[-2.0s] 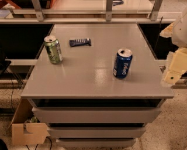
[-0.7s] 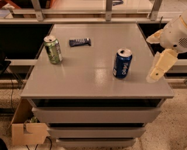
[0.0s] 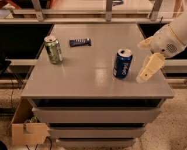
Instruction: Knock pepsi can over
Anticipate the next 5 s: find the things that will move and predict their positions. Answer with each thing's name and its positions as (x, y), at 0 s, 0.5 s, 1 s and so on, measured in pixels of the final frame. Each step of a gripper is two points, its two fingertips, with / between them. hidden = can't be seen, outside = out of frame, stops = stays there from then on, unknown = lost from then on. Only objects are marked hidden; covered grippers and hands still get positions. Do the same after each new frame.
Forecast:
robot gripper with yellow fingers: (139, 81)/(138, 46) (135, 80)/(134, 46) (133, 81)/(133, 49) (131, 83)/(133, 52) (131, 83)/(135, 53) (131, 82)/(136, 54) (130, 81)/(135, 52) (124, 77)/(129, 51) (119, 71)/(123, 56) (118, 71)/(122, 56) (120, 71)/(123, 56)

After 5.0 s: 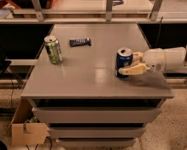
blue Pepsi can: (124, 63) (126, 60) (125, 59) (121, 61) (117, 64) (117, 65) (118, 64) (119, 64) (119, 65) (119, 66) (118, 66)
robot gripper with yellow fingers: (120, 71)/(123, 56) (123, 69)/(125, 53) (123, 69)/(123, 53) (122, 71)/(120, 55) (118, 73)/(116, 58) (119, 73)/(116, 59) (121, 73)/(117, 59) (123, 72)/(118, 58) (123, 73)/(118, 59) stops

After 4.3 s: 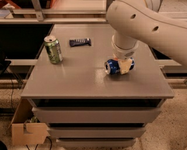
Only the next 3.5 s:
robot gripper with yellow fingers: (124, 74)/(118, 59) (123, 74)/(118, 60) (123, 74)/(117, 60) (125, 77)/(114, 56) (128, 81)/(111, 52) (130, 81)/(111, 50) (131, 79)/(114, 47) (133, 76)/(117, 45)

